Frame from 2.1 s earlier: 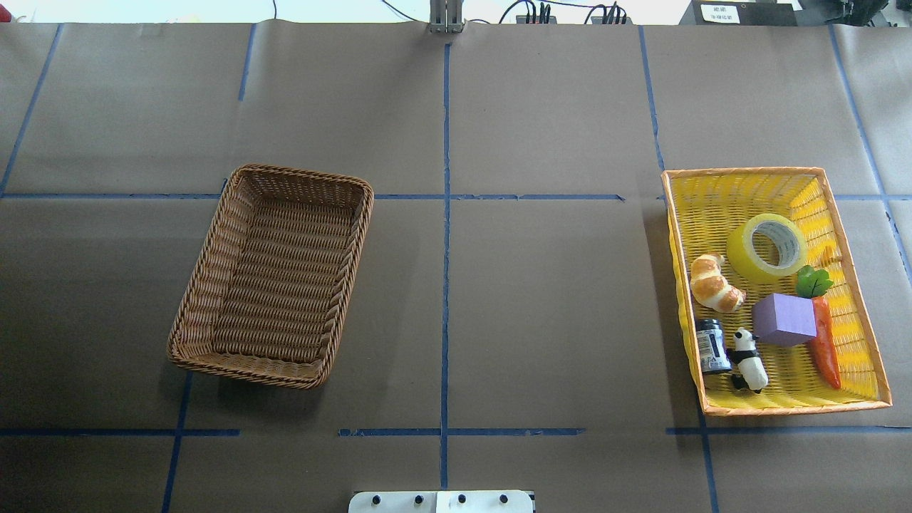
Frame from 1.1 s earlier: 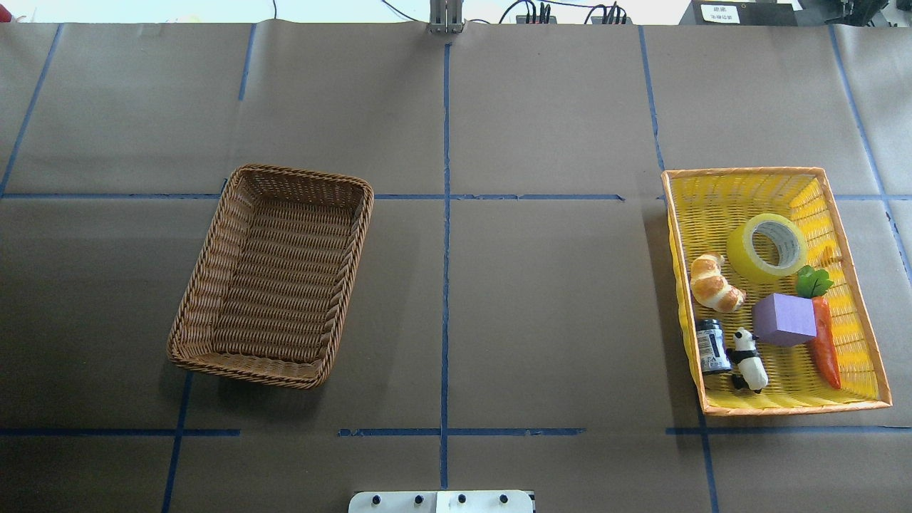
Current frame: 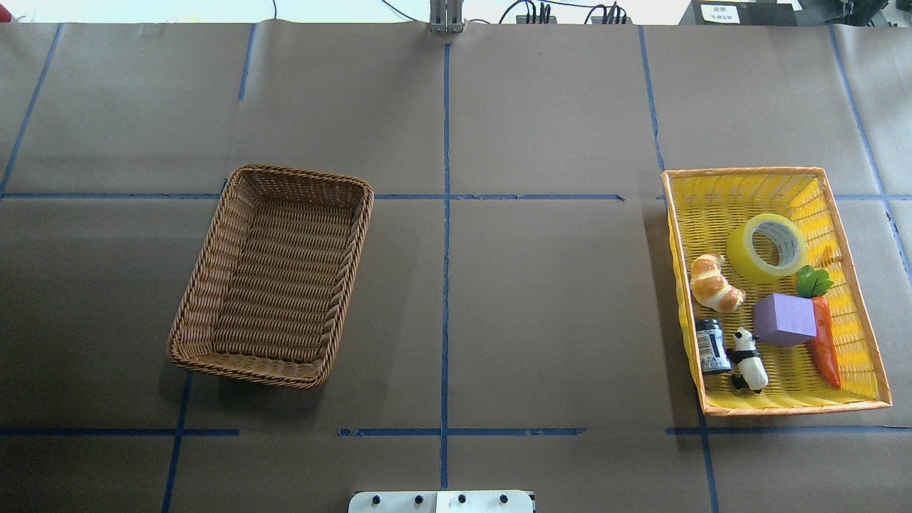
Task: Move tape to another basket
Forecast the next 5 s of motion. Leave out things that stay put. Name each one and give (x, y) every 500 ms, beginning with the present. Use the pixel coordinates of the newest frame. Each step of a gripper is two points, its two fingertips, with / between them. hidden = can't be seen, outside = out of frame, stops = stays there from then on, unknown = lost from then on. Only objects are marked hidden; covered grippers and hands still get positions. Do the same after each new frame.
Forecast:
yellow tape roll: (767, 248) (767, 248) (767, 248) (767, 248) (767, 248) (767, 248) (767, 248) (767, 248) (767, 248) (764, 244) (754, 227)
robot's right gripper: outside outside outside outside (886, 191)/outside (810, 221)/(861, 220) (775, 241)/(824, 238) (768, 247)/(817, 244) (764, 250)/(811, 247) (772, 249)/(789, 248) (775, 231)/(785, 231)

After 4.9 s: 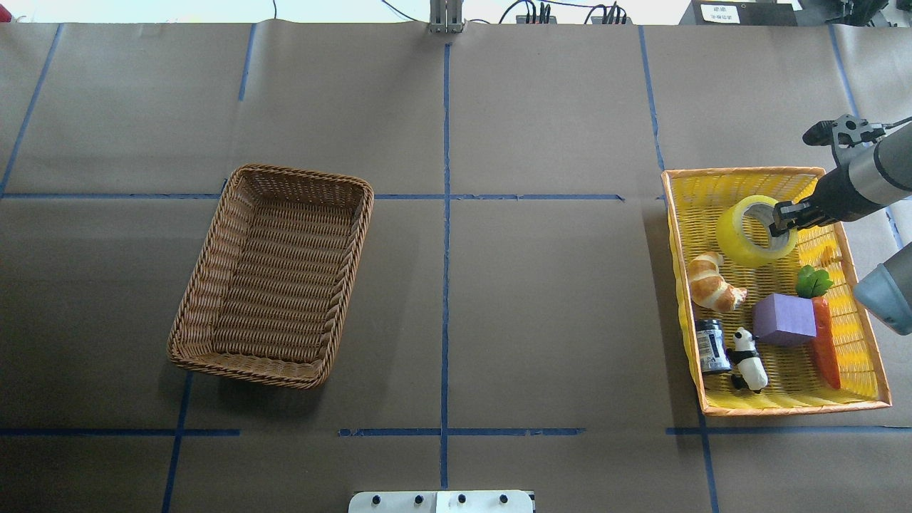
yellow tape roll: (755, 232) (737, 193) (668, 167) (607, 181) (556, 198) (518, 223) (463, 269) (431, 305) (424, 320) (420, 331) (416, 339)
robot's left gripper: outside outside outside outside (61, 181)/(96, 162) (196, 205)/(218, 167) (260, 220)/(266, 159) (302, 259)/(303, 186) (340, 270)/(334, 186) (387, 305)/(380, 218) (409, 321)/(404, 233)
robot's right gripper: (774, 236)/(784, 235) (757, 193)/(767, 193) (682, 181)/(691, 184) (615, 197)/(623, 202) (564, 216)/(569, 223) (535, 238)/(539, 245) (471, 292)/(476, 299) (444, 323)/(450, 329) (438, 339)/(444, 345) (435, 347)/(441, 353) (431, 357)/(437, 363)

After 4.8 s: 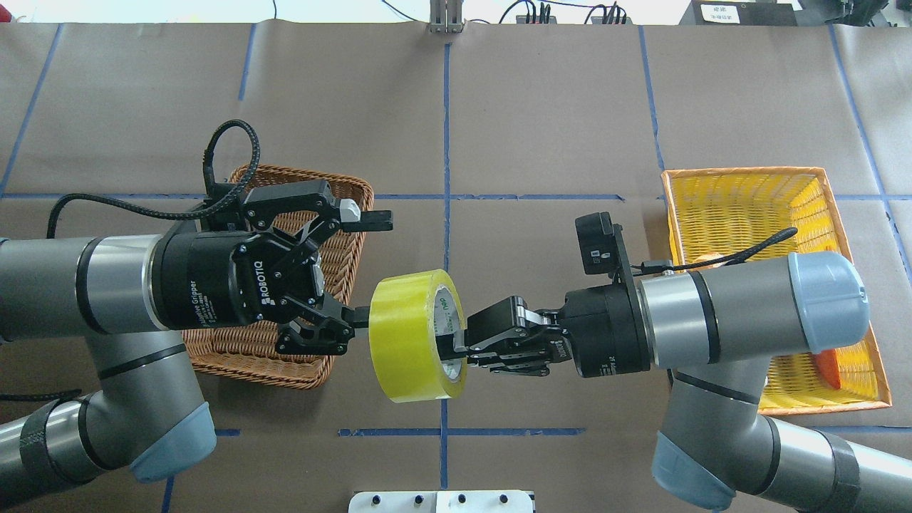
yellow tape roll: (418, 336) (415, 343) (412, 347) (408, 328) (409, 332) (383, 319) (336, 267) (320, 269) (300, 273) (275, 280) (268, 279)
robot's left gripper: (398, 313)/(392, 225) (416, 327)/(412, 239) (418, 328)/(414, 243) (430, 305)/(428, 269) (430, 297)/(430, 278) (403, 285)/(402, 266) (359, 237)/(360, 220) (359, 246)/(366, 236) (329, 265)/(339, 260) (306, 285)/(317, 285) (290, 279)/(302, 280)
robot's right gripper: (433, 351)/(439, 358) (428, 362)/(435, 368) (428, 363)/(434, 369) (426, 354)/(448, 375) (439, 355)/(463, 383) (442, 351)/(465, 379) (484, 246)/(511, 280) (566, 162)/(608, 186) (636, 148)/(689, 156) (726, 161)/(782, 149) (833, 167)/(885, 150)

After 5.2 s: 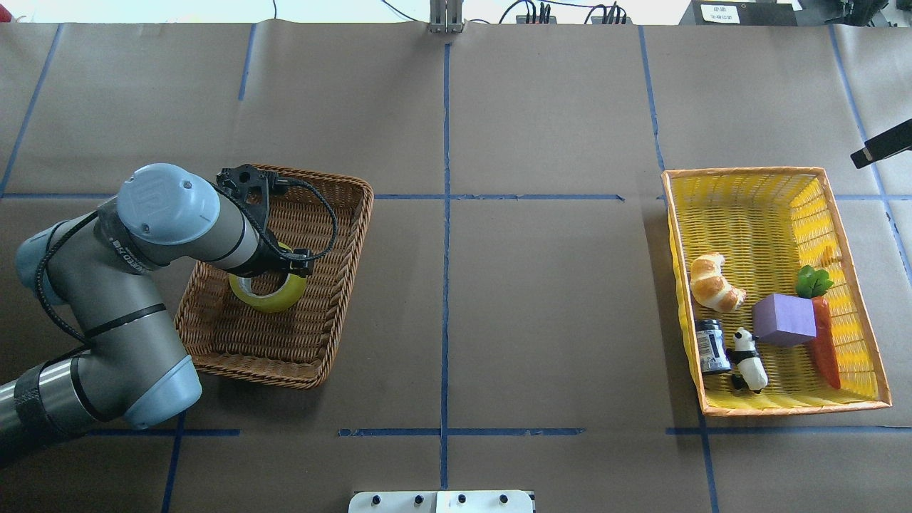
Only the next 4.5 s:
robot's left gripper: (274, 269)/(304, 273) (209, 221)/(263, 231) (69, 168)/(121, 182) outside outside outside stops
robot's right gripper: (861, 167)/(911, 150) outside outside outside outside outside outside outside stops

